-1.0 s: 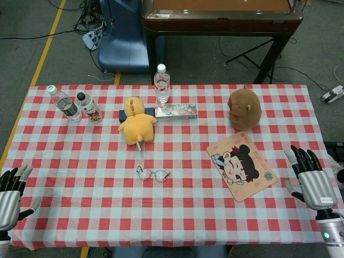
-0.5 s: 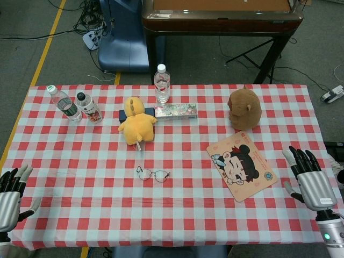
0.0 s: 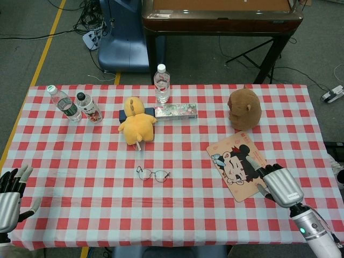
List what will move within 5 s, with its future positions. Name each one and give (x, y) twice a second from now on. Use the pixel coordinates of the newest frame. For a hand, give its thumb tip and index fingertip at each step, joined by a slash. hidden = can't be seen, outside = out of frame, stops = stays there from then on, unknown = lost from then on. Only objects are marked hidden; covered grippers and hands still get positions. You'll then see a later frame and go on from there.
black wire-frame glasses: (153, 175) (153, 175) (153, 175) (153, 175) (160, 176) (182, 169) (187, 168) stops
left robot hand: (40, 199)/(32, 168) (37, 200)/(29, 168) (34, 200)/(25, 169) (31, 201)/(22, 169) (31, 201)/(22, 169) (36, 201)/(28, 170) (37, 202)/(29, 170) (35, 202)/(28, 171) (34, 203)/(25, 172) (34, 202)/(25, 172) (37, 202)/(29, 171)
right robot hand: (259, 185)/(247, 157) (221, 194)/(203, 175) (197, 199)/(176, 182) (183, 194)/(166, 177) (187, 185)/(172, 167) (208, 179)/(194, 157) (208, 187)/(189, 167) (200, 188)/(180, 169) (199, 185)/(182, 166) (201, 184)/(182, 163) (223, 181)/(206, 155)

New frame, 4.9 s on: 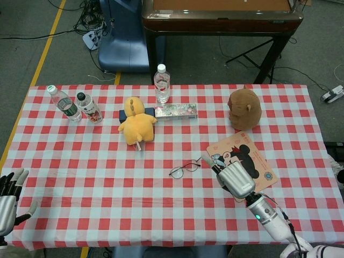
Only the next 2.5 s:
right robot hand: (220, 182)/(202, 156) (234, 178)/(219, 153) (218, 179)/(202, 154) (202, 186)/(185, 163) (197, 189)/(180, 168) (217, 179)/(204, 154)

